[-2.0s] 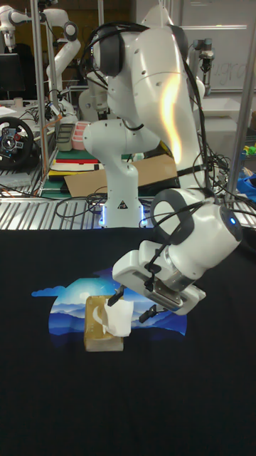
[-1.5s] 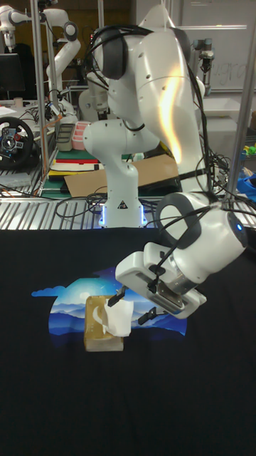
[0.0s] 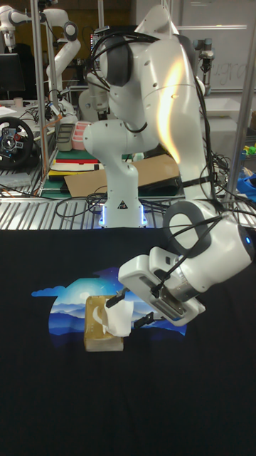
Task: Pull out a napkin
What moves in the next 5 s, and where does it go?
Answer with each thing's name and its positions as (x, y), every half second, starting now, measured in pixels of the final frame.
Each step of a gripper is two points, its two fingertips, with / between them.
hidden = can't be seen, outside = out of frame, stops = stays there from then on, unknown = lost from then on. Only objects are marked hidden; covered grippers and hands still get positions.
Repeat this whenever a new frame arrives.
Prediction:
white paper napkin: (118, 318) (118, 318) (118, 318) (118, 318) (117, 317) (117, 317) (116, 316) (116, 313) (116, 311) (114, 309) (115, 308)
robot gripper: (107, 306)/(135, 326) (107, 307)/(134, 327) (107, 308)/(134, 328) (108, 310)/(131, 328) (112, 313)/(127, 324) (116, 316)/(123, 321) (119, 316)/(121, 318) (120, 312)/(122, 313) (120, 308)/(122, 309) (119, 301)/(120, 303) (117, 297)/(119, 299)

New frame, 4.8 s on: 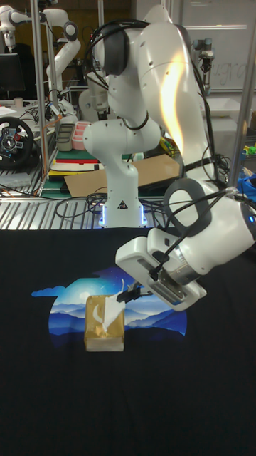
white paper napkin: (114, 308) (115, 308) (115, 307) (114, 305) (112, 303) (110, 301) (107, 297) (104, 293) (98, 292) (92, 290) (87, 290)
gold napkin pack: (104, 323) (106, 324) (107, 325) (109, 326) (111, 327) stops
robot gripper: (118, 299)/(120, 301) (116, 295)/(118, 297) (113, 290)/(115, 292) (109, 284)/(110, 286) (105, 278)/(106, 280) (102, 274)/(103, 276) (99, 270)/(100, 272) (96, 266)/(98, 268) (91, 262)/(93, 264) (86, 258)/(88, 260) (81, 258)/(83, 259)

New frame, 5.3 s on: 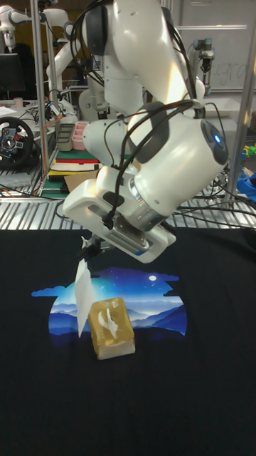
white paper napkin: (84, 290) (83, 290) (82, 289) (80, 290) (78, 291) (74, 294) (70, 297) (66, 299) (65, 297) stops
robot gripper: (77, 258)/(79, 259) (76, 257)/(78, 259) (76, 257)/(78, 259) (73, 258)/(75, 259) (69, 258)/(71, 260) (66, 262)/(69, 263) (63, 265)/(66, 266) (60, 268)/(63, 268) (59, 265)/(62, 266) stops

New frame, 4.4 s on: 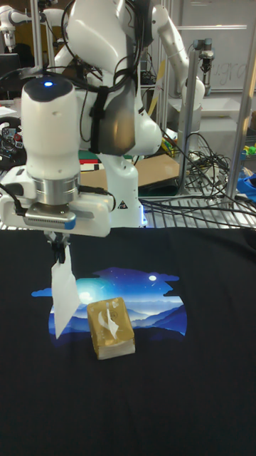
white paper napkin: (64, 295) (64, 295) (64, 295) (62, 296) (62, 297) (62, 297) (62, 298) (61, 298) (61, 299) (65, 313) (68, 327)
robot gripper: (58, 263)/(61, 263) (59, 264)/(62, 264) (59, 264)/(62, 264) (59, 266)/(62, 266) (59, 266)/(61, 266) (58, 267)/(61, 267) (58, 267)/(61, 267) (58, 267)/(61, 267) (58, 268)/(60, 268) (50, 267)/(67, 268) (42, 267)/(73, 269)

